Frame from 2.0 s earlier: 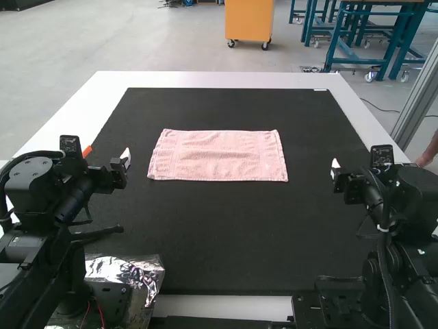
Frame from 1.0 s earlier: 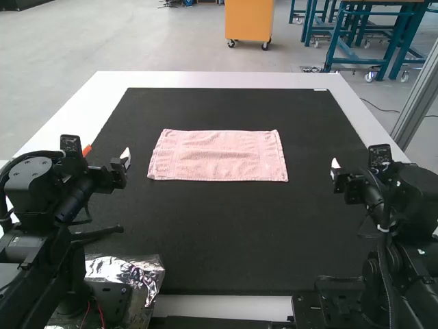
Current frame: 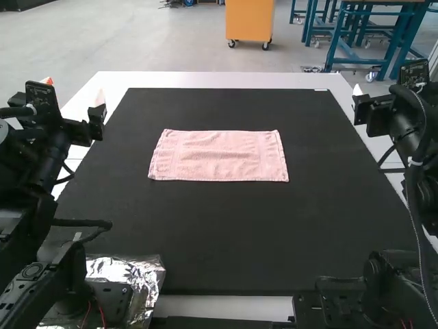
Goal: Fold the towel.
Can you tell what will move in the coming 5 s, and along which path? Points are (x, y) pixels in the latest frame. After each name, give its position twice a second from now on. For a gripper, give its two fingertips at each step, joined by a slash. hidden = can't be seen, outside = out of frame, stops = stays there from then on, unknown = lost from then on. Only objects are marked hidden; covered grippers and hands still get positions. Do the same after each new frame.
robot's left gripper: (55, 85)/(102, 92) (102, 119)/(136, 119) (123, 137)/(151, 136) (137, 136)/(163, 136) (143, 134)/(167, 133) (144, 139)/(167, 141) (148, 141)/(164, 142) (163, 142)/(163, 142) (160, 128)/(160, 128) (149, 133)/(149, 133) (144, 137)/(144, 137)
robot's right gripper: (359, 86)/(410, 72) (316, 120)/(348, 119) (287, 135)/(312, 134) (277, 138)/(300, 136) (272, 137)/(293, 135) (270, 136)/(291, 134) (274, 140)/(287, 137) (277, 140)/(277, 140) (275, 128)/(275, 128) (281, 135)/(281, 135) (284, 145)/(284, 145)

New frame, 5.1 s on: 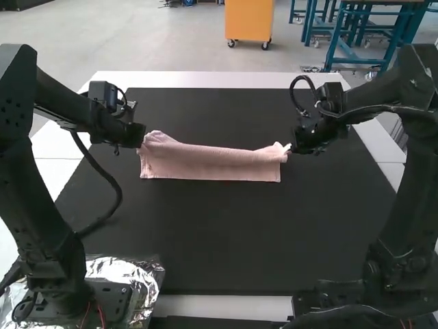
pink towel: (212, 161) (212, 166) (211, 171) (211, 171) (215, 170) (223, 164) (209, 166) (201, 165) (197, 166) stops
robot's left gripper: (144, 141)/(144, 141) (131, 163)/(154, 164) (127, 140)/(155, 140) (127, 139)/(155, 139) (127, 137)/(155, 136) (125, 128)/(153, 128) (105, 122)/(135, 121) (91, 128)/(122, 126) stops
robot's right gripper: (285, 149)/(285, 149) (277, 164)/(296, 163) (265, 158)/(286, 155) (266, 170)/(283, 169) (281, 172)/(281, 172) (264, 149)/(264, 149) (220, 157)/(220, 157) (193, 159)/(193, 159) (172, 160)/(182, 156) (171, 132)/(171, 132) (183, 150)/(183, 150)

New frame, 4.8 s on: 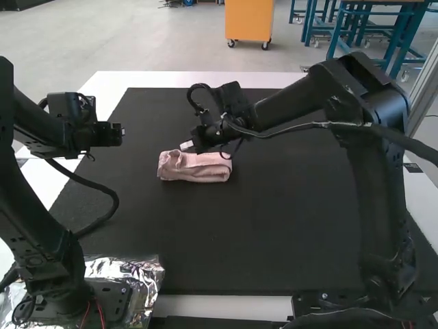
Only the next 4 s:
robot's left gripper: (91, 131)/(122, 129) (97, 128)/(127, 126) (98, 131)/(128, 129) (98, 131)/(128, 130) (103, 119)/(133, 118) (95, 45)/(132, 46) outside outside/(26, 13) (46, 87)/(96, 90)
robot's right gripper: (182, 143)/(182, 143) (183, 159)/(183, 159) (178, 159)/(178, 159) (174, 166)/(174, 166) (178, 127)/(180, 126) (231, 8)/(258, 8) outside outside (385, 83)/outside

